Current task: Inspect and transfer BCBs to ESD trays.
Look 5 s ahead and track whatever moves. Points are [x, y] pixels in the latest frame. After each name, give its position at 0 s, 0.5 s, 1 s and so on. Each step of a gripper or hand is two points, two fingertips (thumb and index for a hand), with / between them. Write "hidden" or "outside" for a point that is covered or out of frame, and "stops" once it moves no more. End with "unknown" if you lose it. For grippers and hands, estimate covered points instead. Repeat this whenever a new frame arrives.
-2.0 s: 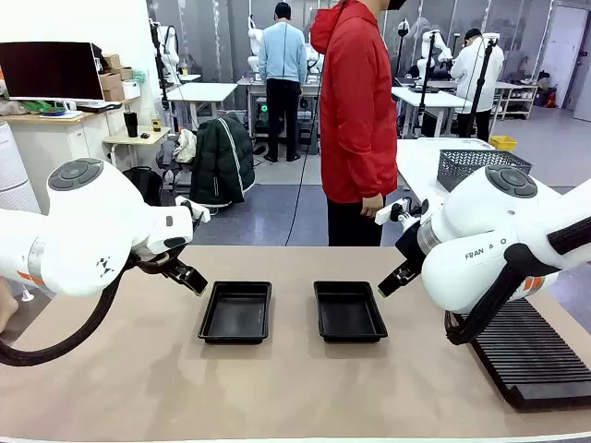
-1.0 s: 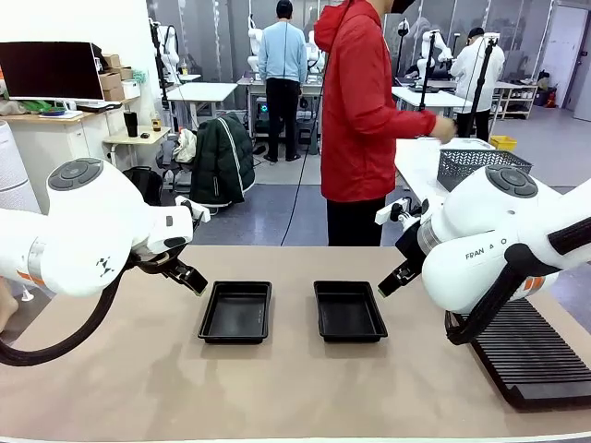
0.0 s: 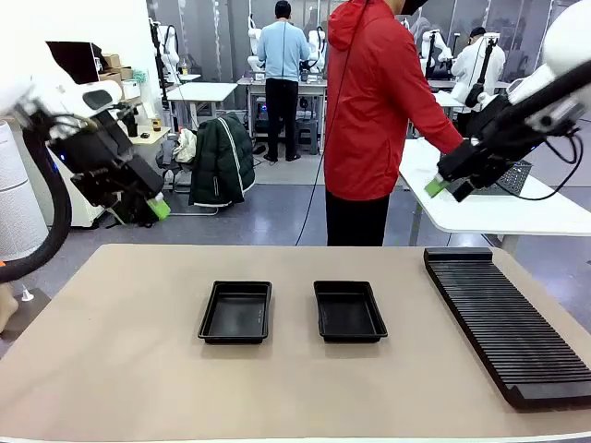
green circuit board: hidden hidden [459, 78] [456, 80] [453, 86] [449, 91] [447, 94] [451, 98] [452, 99] [451, 99] [456, 102]
hand on the left: [478, 168]/[485, 175] [489, 141]/[495, 148] [475, 78]/[481, 84] [465, 80]/[471, 87] [457, 91]/[459, 100] [452, 96]/[453, 105] [452, 96]/[452, 105] [452, 99]/[452, 108] [452, 99]/[452, 108] [454, 99]/[454, 108] [457, 104]/[459, 113]
hand on the right: outside outside [447, 73]/[454, 71] [448, 78]/[459, 76] [449, 84]/[462, 77] [446, 89]/[460, 86] [442, 92]/[453, 93] [440, 93]/[451, 96] [440, 94]/[451, 97] [440, 94]/[451, 97] [436, 98]/[443, 101]
robot's left gripper: [165, 218]/[131, 221] [155, 181]/[120, 198] [153, 178]/[116, 197] [151, 170]/[113, 188] [142, 139]/[101, 159] [142, 135]/[101, 155] [143, 133]/[102, 153] [143, 132]/[102, 152] [141, 134]/[99, 153] [136, 135]/[93, 153] [133, 129]/[85, 144]
robot's right gripper: [453, 199]/[427, 194] [485, 196]/[460, 175] [494, 192]/[467, 169] [504, 179]/[474, 154] [529, 147]/[496, 117] [543, 136]/[512, 111] [559, 133]/[527, 108] [589, 135]/[551, 112] outside/[555, 110] stops

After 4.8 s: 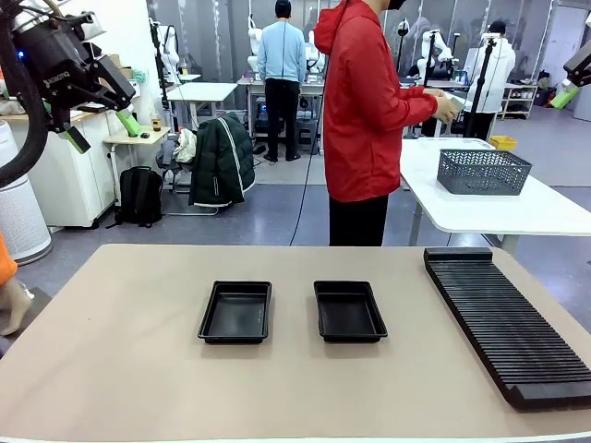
green circuit board: [452, 102] [460, 102] [462, 102] [461, 102] [460, 101] [460, 98] [459, 96] [459, 102] [454, 113] [432, 130] [470, 190]
hand on the left: [454, 105]/[456, 114] [461, 101]/[463, 111] [463, 104]/[462, 112] [462, 106]/[459, 113] [462, 103]/[460, 110] [462, 98]/[462, 105] [462, 93]/[464, 100] [464, 96]/[464, 110] [464, 111]/[456, 122] [431, 128]/[426, 139] [377, 174]/[372, 182]
hand on the right: [440, 94]/[448, 97] [430, 103]/[435, 106] [421, 107]/[426, 110] [416, 107]/[423, 111] outside outside outside outside [442, 96]/[449, 98] [429, 120]/[438, 121] [470, 177]/[479, 179]
robot's left gripper: [135, 133]/[89, 149] [134, 127]/[84, 142] [136, 124]/[85, 137] stops

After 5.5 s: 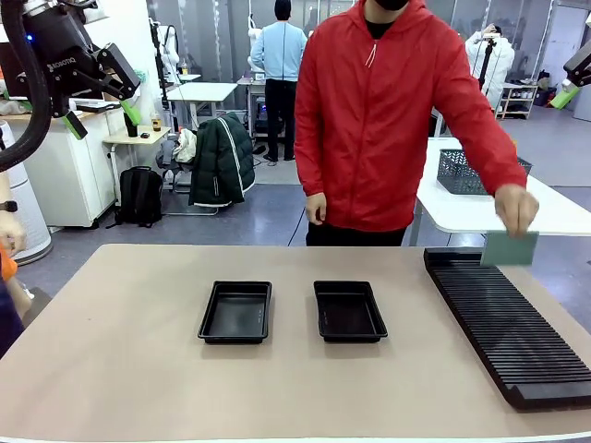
green circuit board: [509, 249] [500, 286] [498, 296] stops
hand on the left: [323, 219]/[318, 224] [319, 218]/[313, 223] [313, 223]/[308, 229] [308, 230]/[304, 236] [320, 230]/[316, 237] [357, 220]/[353, 226] [395, 204]/[394, 210] [433, 187]/[436, 193] [471, 170]/[478, 176] [484, 165]/[492, 168] [485, 152]/[493, 155]
hand on the right: [512, 234]/[520, 236] [503, 273]/[512, 274] [488, 243]/[501, 251] [454, 212]/[465, 220] [419, 200]/[424, 205] [398, 199]/[399, 207] outside outside outside outside outside
robot's right gripper: outside/[554, 109] outside/[554, 109] outside/[554, 109] outside/[554, 109] outside/[554, 109] [589, 137]/[554, 122] [565, 164]/[547, 174] [529, 205]/[534, 230] [519, 235]/[540, 266] [512, 253]/[535, 283] [504, 263]/[526, 293]

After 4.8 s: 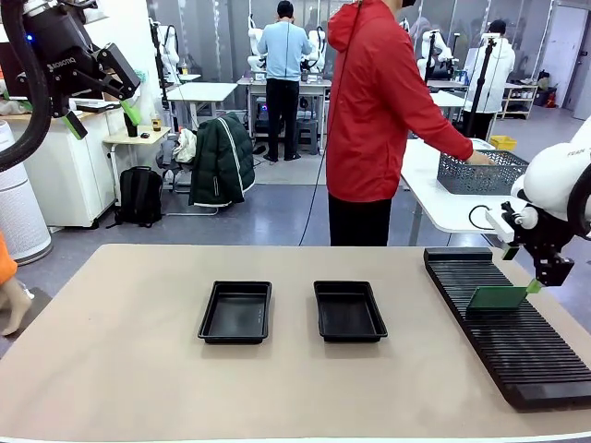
green circuit board: hidden hidden hidden [464, 80] [468, 85] [472, 99] [474, 114] [472, 115] [468, 121] stops
hand on the left: [488, 163]/[496, 165] [482, 136]/[489, 140] [477, 108]/[483, 115] [471, 80]/[477, 90] [472, 85]/[479, 94] [462, 100]/[467, 98] [442, 121]/[441, 130] [445, 121]/[443, 131] [454, 122]/[453, 132] [461, 124]/[458, 135] [465, 121]/[462, 131]
hand on the right: outside outside outside [458, 79]/[470, 77] [459, 82]/[472, 78] [463, 96]/[482, 89] [461, 115]/[483, 107] [459, 116]/[481, 108] [457, 119]/[476, 115] [457, 120]/[470, 121] [455, 116]/[465, 118]
robot's right gripper: [508, 259]/[531, 289] [498, 269]/[519, 298] [497, 273]/[517, 302] [496, 278]/[517, 306] [496, 277]/[516, 306] [495, 277]/[512, 303] [495, 280]/[510, 300] [497, 285]/[509, 301] [501, 287]/[509, 299] [502, 291]/[508, 299] [502, 294]/[505, 298]

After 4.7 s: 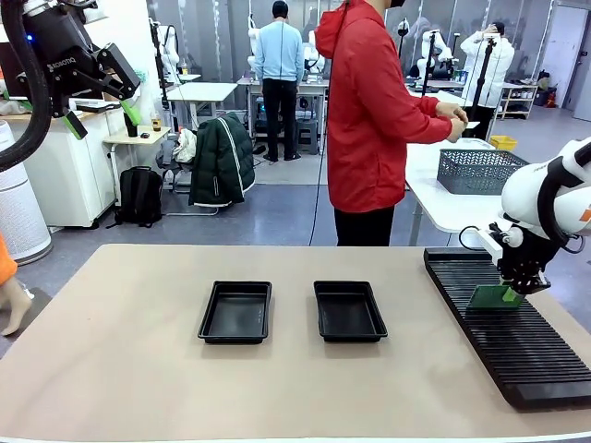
green circuit board: [498, 296] [499, 292] [500, 287] [518, 254] [548, 202] [568, 167] [572, 161] [571, 161] [567, 163] [513, 177] [409, 208]
green circuit board: [466, 125] [466, 119] [466, 113] [465, 110] [465, 110] [464, 110] [465, 111] [468, 109] [464, 108] [461, 107] [443, 109]
hand on the left: [464, 124]/[460, 135] [467, 119]/[464, 129] [470, 114]/[468, 123] [470, 111]/[469, 121] [470, 111]/[468, 121] [469, 111]/[468, 121] [468, 112]/[471, 121] [468, 110]/[472, 119] [467, 108]/[467, 117] [467, 108]/[464, 115] [440, 117]/[440, 126]
hand on the right: [456, 120]/[466, 122] [454, 114]/[464, 115] [452, 108]/[462, 109] [452, 105]/[461, 106] [452, 105]/[461, 106] [451, 103]/[461, 106] [450, 101]/[461, 104] [447, 102]/[460, 104] [436, 106]/[445, 108] [433, 107]/[443, 109] [429, 109]/[439, 108]
robot's right gripper: [502, 293]/[507, 299] [502, 296]/[504, 298] [504, 292]/[505, 293] [523, 257]/[524, 257] [557, 199]/[558, 199] [582, 161]/[583, 161] [581, 160]/[582, 161] [581, 160]/[582, 161] [580, 161]/[581, 161] [524, 180]/[524, 181] [417, 207]/[417, 207]

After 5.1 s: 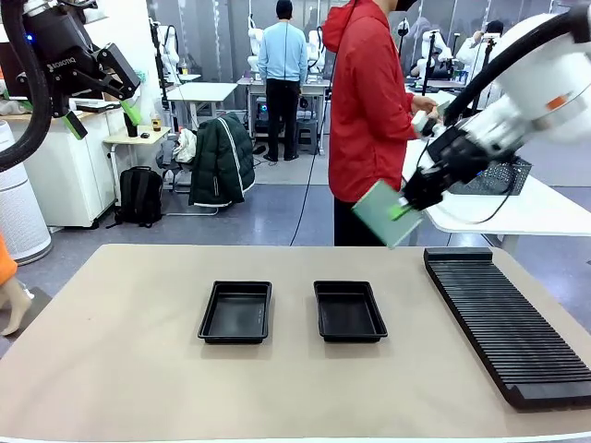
green circuit board: [388, 214] [316, 241] [265, 265] [240, 286] [230, 300] [228, 306] [229, 309] [229, 310] [228, 313] [234, 314] [240, 317]
hand on the left: [434, 119]/[434, 128] [404, 164]/[401, 173] [382, 201]/[377, 207] [382, 207]/[377, 212] [377, 204]/[372, 209] [366, 209]/[360, 215] [423, 153]/[425, 160] [454, 153]/[459, 161] [468, 165]/[474, 173] [469, 164]/[475, 172] [466, 131]/[473, 138]
robot's right gripper: [398, 215]/[397, 214] [313, 243]/[312, 243] [262, 265]/[262, 264] [241, 287]/[241, 286] [232, 299]/[232, 298] [229, 303]/[228, 302] [232, 307]/[231, 306] [232, 307]/[231, 307] [235, 311]/[228, 303] [244, 315]/[222, 295] [265, 309]/[230, 292]

